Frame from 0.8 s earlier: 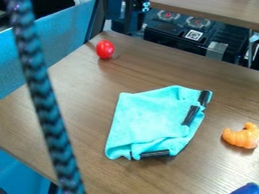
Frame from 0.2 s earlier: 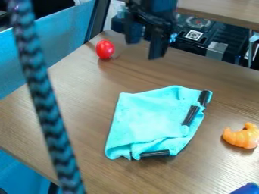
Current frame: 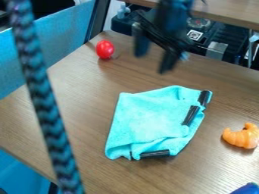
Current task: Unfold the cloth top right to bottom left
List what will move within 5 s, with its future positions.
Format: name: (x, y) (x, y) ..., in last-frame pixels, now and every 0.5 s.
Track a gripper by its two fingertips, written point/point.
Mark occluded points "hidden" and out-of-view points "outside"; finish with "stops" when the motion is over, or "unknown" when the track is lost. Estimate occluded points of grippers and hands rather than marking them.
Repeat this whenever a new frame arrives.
turquoise cloth: (155, 122) (155, 122) (155, 122) (155, 122) (155, 122) (155, 122) (155, 122) (155, 121) (154, 121) (149, 120) (140, 119)
robot gripper: (139, 57)/(163, 73) (163, 84)/(191, 102) (166, 106)/(194, 124) (167, 111)/(195, 129) (168, 116)/(195, 133) (171, 119)/(193, 134) (181, 125)/(188, 130) (174, 119)/(181, 122) (151, 111)/(158, 114) (113, 105)/(120, 108) (66, 100)/(73, 104)

